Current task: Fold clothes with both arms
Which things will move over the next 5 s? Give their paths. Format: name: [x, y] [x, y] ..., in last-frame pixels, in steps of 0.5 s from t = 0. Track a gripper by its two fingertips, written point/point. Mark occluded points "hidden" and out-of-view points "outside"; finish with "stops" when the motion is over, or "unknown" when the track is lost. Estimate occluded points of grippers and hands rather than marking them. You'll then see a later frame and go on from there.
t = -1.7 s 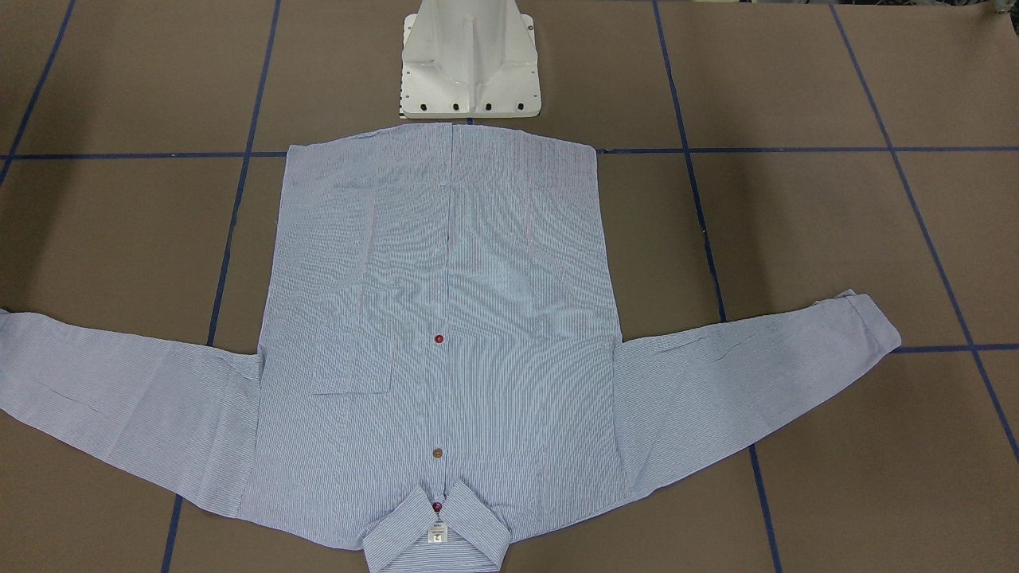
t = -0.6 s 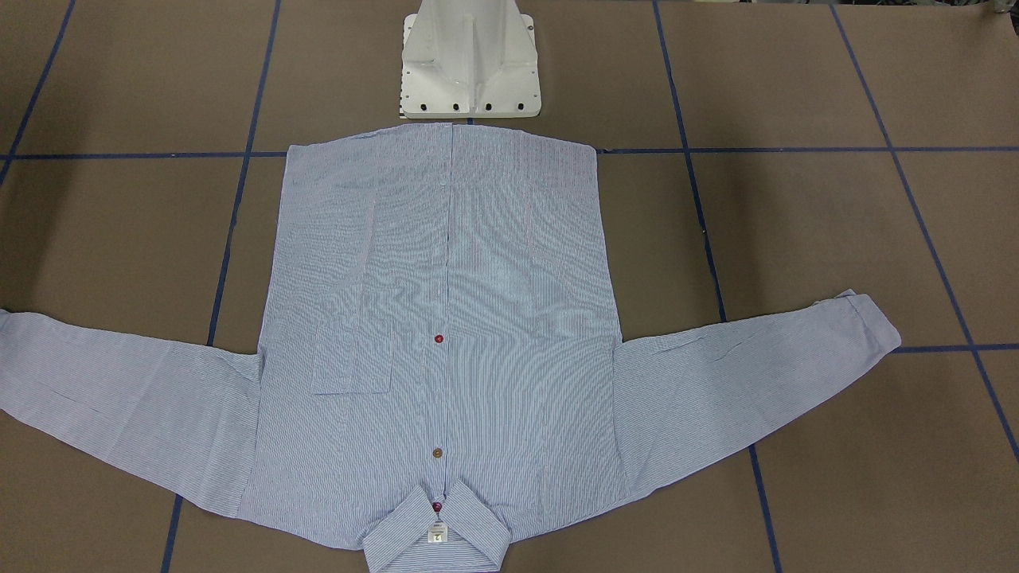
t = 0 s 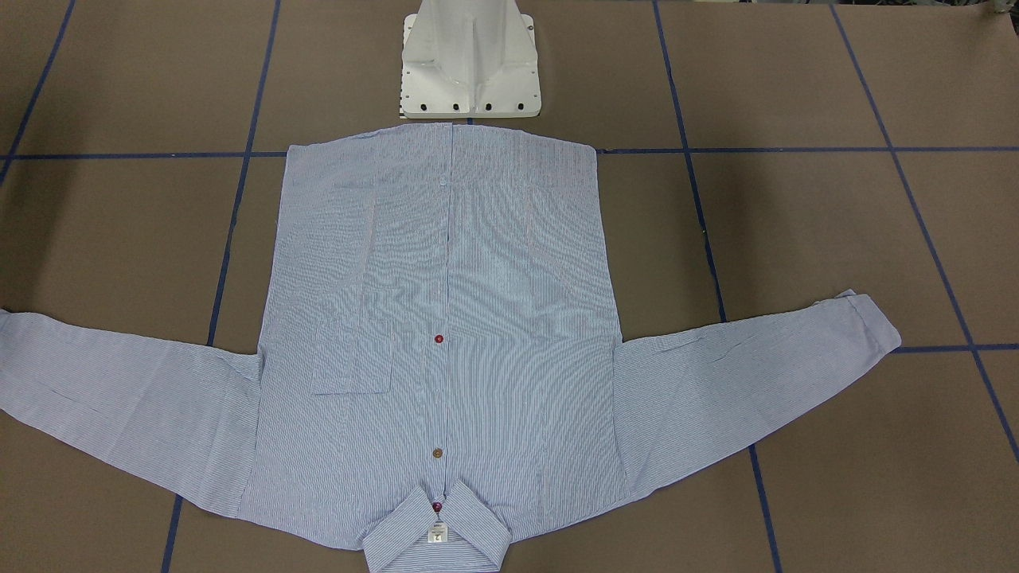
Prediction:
robot's right gripper: outside outside outside outside [5, 317]/outside stops

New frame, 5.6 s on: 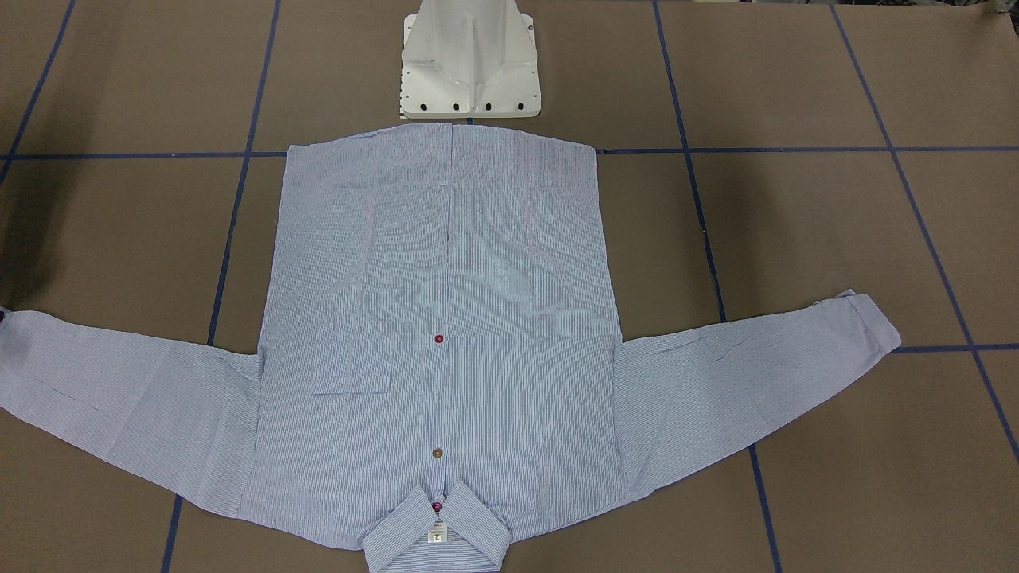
light blue striped shirt: [441, 357] [441, 357] [453, 356] [467, 355] [481, 354] [487, 353] [491, 352] stops
robot's right gripper: outside outside outside [44, 313]/[44, 313] [253, 317]/[252, 317] [380, 347]/[379, 347] [453, 360]/[453, 360] [494, 342]/[494, 342] [515, 321]/[514, 322] [541, 339]/[540, 339] [594, 328]/[561, 345]

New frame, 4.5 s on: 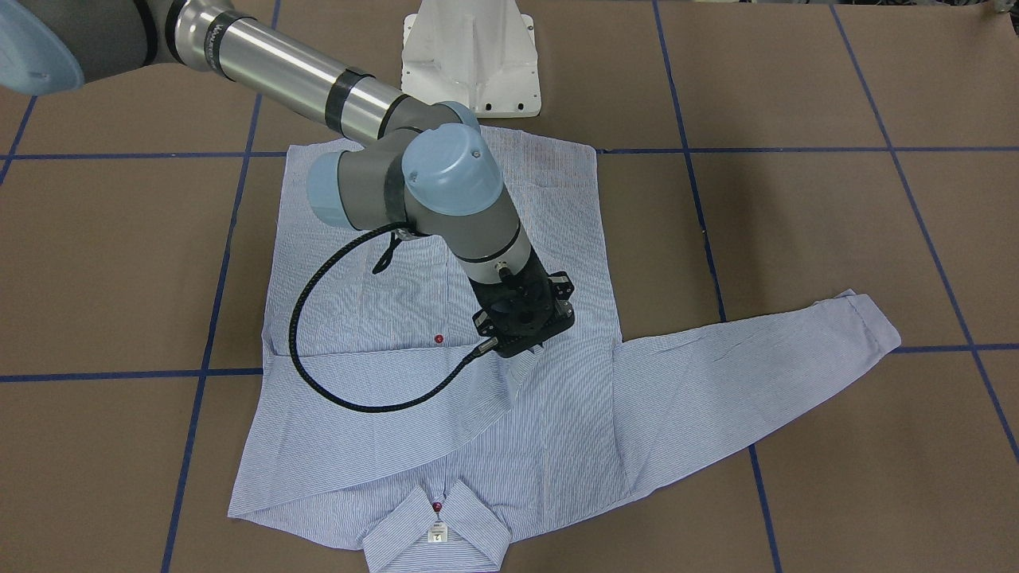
robot's left gripper: outside outside outside outside/[1002, 292] [947, 298]/[908, 305] [890, 301]/[860, 311] [882, 307]/[861, 314] [872, 310]/[865, 312] [866, 308]/[866, 308] [839, 299]/[839, 299] [763, 319]/[763, 319]
robot's right gripper: [537, 338]/[537, 338] [592, 329]/[561, 345] [592, 309]/[532, 335] [492, 294]/[425, 312] [347, 273]/[276, 294] [288, 265]/[216, 289] [286, 264]/[213, 289] [287, 265]/[214, 289] [287, 265]/[214, 289] [272, 263]/[200, 285] [202, 249]/[131, 266]

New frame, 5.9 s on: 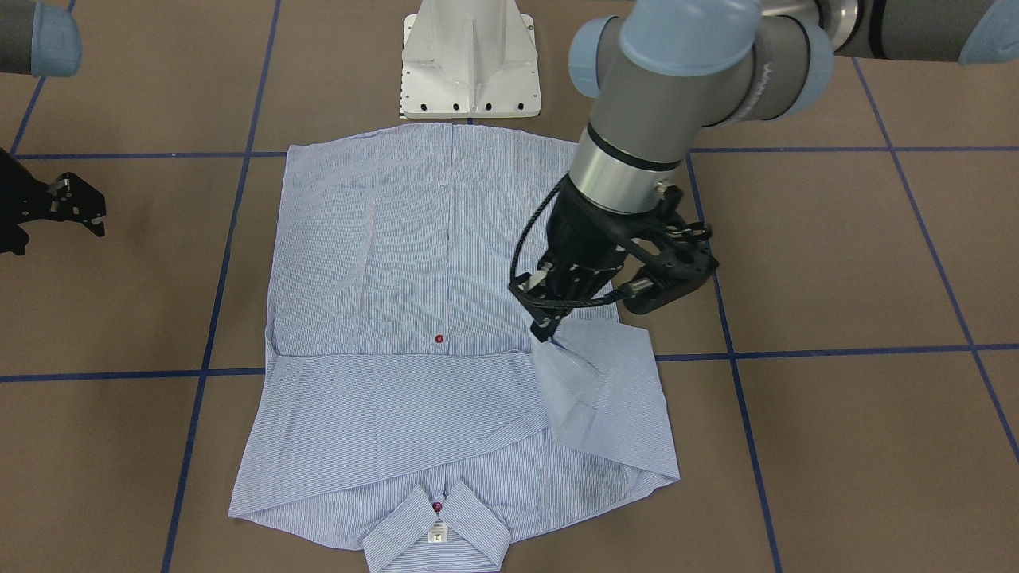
robot's left gripper: [533, 333]/[532, 333] [454, 311]/[454, 311] [423, 320]/[423, 320] [382, 312]/[381, 313] [358, 295]/[340, 299] [377, 274]/[320, 281] [443, 252]/[386, 255] [503, 222]/[446, 223] [521, 207]/[463, 206] stops
robot's right gripper: [97, 231]/[24, 247] [94, 230]/[21, 246] [95, 230]/[22, 246] [95, 230]/[22, 246] [98, 232]/[25, 248] [112, 234]/[40, 251] [180, 232]/[116, 245] [265, 199]/[210, 205] [289, 163]/[240, 167] [304, 150]/[257, 154] [307, 149]/[271, 152]

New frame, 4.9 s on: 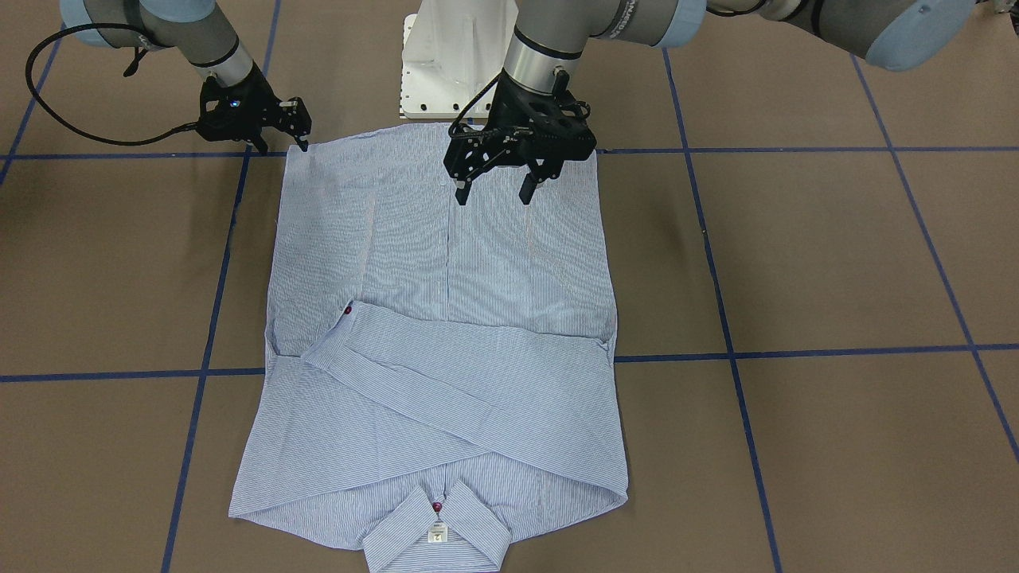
robot's left gripper: [522, 203]/[464, 203] [522, 203]/[464, 203] [521, 203]/[463, 203] [522, 203]/[463, 203] [522, 204]/[464, 204] [523, 204]/[464, 204] [523, 204]/[465, 204] [523, 204]/[465, 204] [548, 198]/[493, 199] [598, 179]/[547, 183] [605, 166]/[559, 170]
robot's right gripper: [306, 149]/[268, 152] [313, 151]/[278, 153] [312, 153]/[278, 155] [310, 157]/[276, 159] [314, 160]/[283, 162] [307, 160]/[287, 161] [306, 160]/[288, 161] [297, 161]/[296, 161] stops

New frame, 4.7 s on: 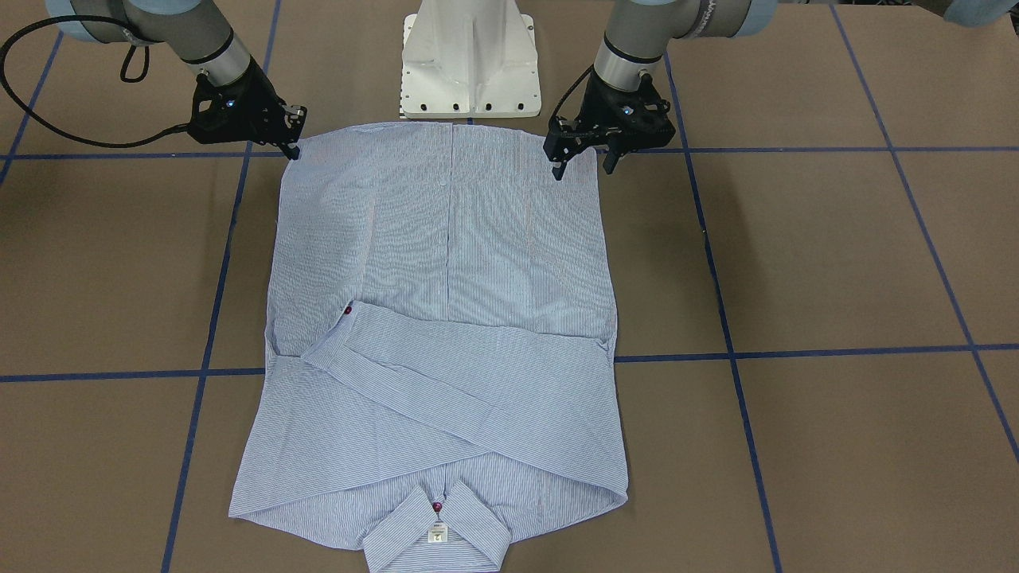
robot's left gripper: [606, 174]/[558, 179] [611, 162]/[564, 166] [619, 163]/[573, 166] [617, 166]/[576, 170] [611, 164]/[576, 167] stops

